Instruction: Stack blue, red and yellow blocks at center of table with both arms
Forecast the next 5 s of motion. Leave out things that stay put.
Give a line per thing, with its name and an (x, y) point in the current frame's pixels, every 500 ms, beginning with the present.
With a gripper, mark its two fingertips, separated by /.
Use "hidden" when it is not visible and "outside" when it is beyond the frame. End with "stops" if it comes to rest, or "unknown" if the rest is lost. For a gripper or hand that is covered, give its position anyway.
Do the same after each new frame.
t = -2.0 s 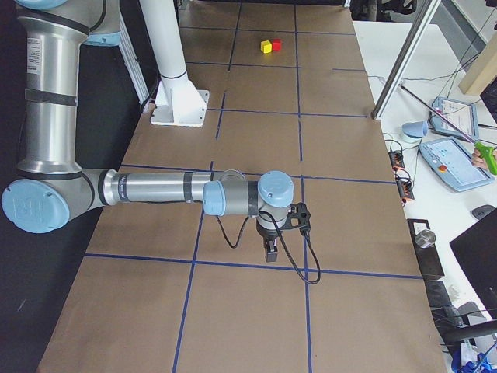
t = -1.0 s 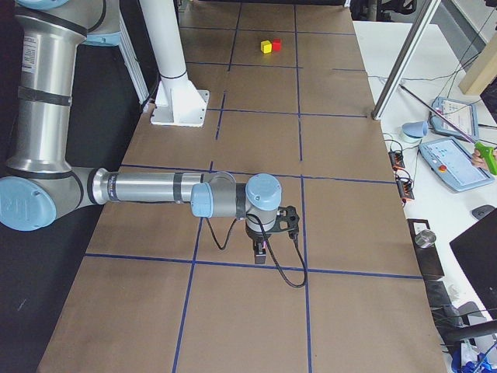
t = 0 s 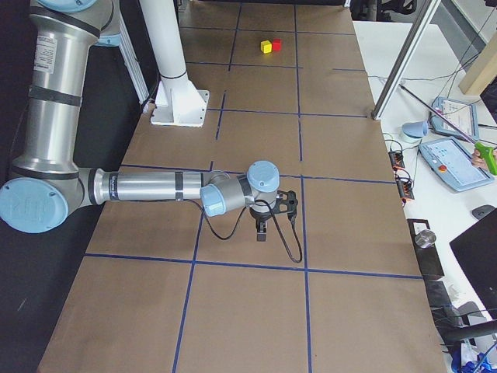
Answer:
blue block: hidden hidden (264, 197) (264, 197) (264, 197) (264, 197) (264, 197) (268, 184) (270, 164) (271, 137) (272, 111)
robot's right gripper: (261, 212)/(261, 236) (264, 191)/(256, 212) (266, 183)/(257, 201) (263, 185)/(254, 202) (265, 182)/(257, 199) (266, 186)/(258, 202) (266, 188)/(259, 204) (265, 187)/(260, 197) (282, 143)/(277, 152) (276, 111)/(273, 120) (273, 104)/(271, 111)

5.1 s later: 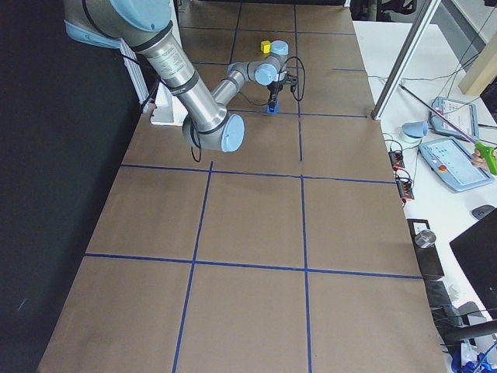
robot's left gripper: outside outside outside outside outside outside outside/(271, 3) (275, 15)/(273, 22) (277, 28)/(276, 36) (279, 33)/(278, 41) (278, 37)/(276, 45)
robot's right gripper: (273, 104)/(271, 111) (271, 105)/(269, 111) (269, 105)/(267, 111) (267, 105)/(266, 112) (267, 105)/(266, 112) (268, 100)/(267, 111) (271, 95)/(269, 109) (270, 103)/(267, 119) (267, 109)/(265, 125) stops

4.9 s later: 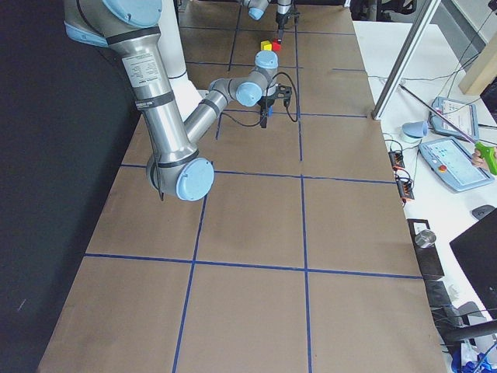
red block: (276, 45) (276, 45) (277, 45) (279, 45) (283, 55) hidden hidden hidden hidden hidden hidden
robot's left gripper: (278, 36)/(277, 44) (275, 40)/(274, 47) (274, 41)/(272, 48) (274, 45)/(273, 49) (283, 52)/(282, 56) (275, 80)/(275, 85) (264, 93)/(264, 99) (263, 98)/(263, 105) stops

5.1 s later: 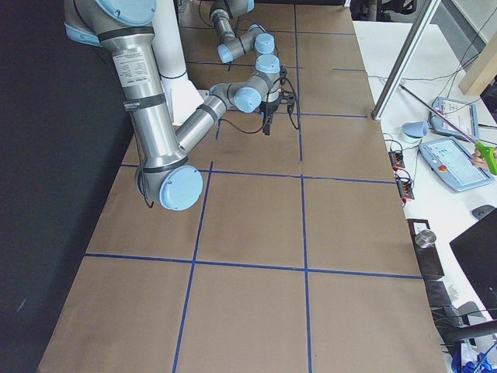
robot's left gripper: (263, 100)/(262, 107) (264, 100)/(263, 107) (264, 98)/(263, 107) (266, 94)/(265, 105) (272, 76)/(270, 85) (271, 57)/(267, 66) (266, 44)/(264, 52) (264, 37)/(266, 45) (261, 41)/(266, 47) stops

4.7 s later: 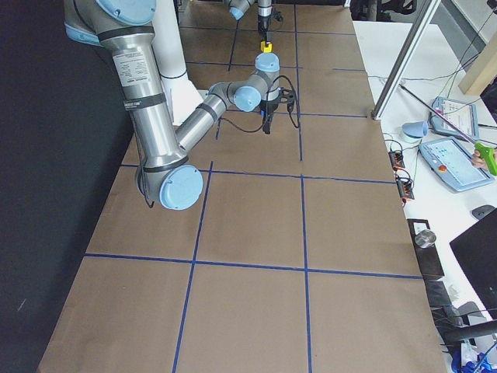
yellow block: (266, 47) (266, 47) (267, 47) (270, 49) (280, 57) hidden hidden hidden hidden hidden hidden
robot's left gripper: (260, 41)/(265, 47) (260, 42)/(265, 48) (261, 44)/(266, 49) (266, 48)/(269, 51) (277, 57)/(279, 60) (274, 68)/(275, 73) (269, 76)/(270, 82) (269, 85)/(269, 91) (267, 88)/(267, 94) stops

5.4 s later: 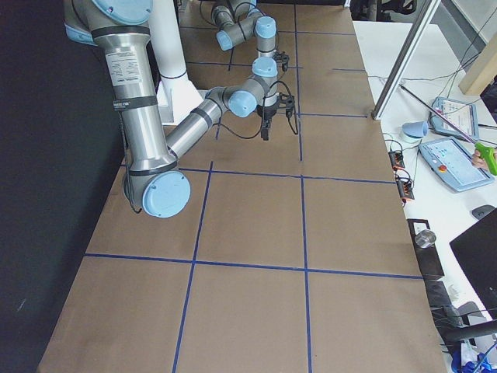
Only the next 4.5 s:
robot's left gripper: (265, 89)/(264, 96) (264, 89)/(264, 96) (265, 85)/(263, 96) (272, 70)/(270, 79) (275, 41)/(270, 49) (283, 8)/(275, 15) outside outside stops
robot's right gripper: (269, 123)/(266, 139) (269, 122)/(266, 139) (269, 122)/(266, 139) (271, 122)/(268, 139) (276, 133)/(274, 151) (276, 167)/(277, 189) (266, 205)/(269, 230) (262, 219)/(265, 245) (260, 217)/(262, 243) (257, 215)/(260, 241)

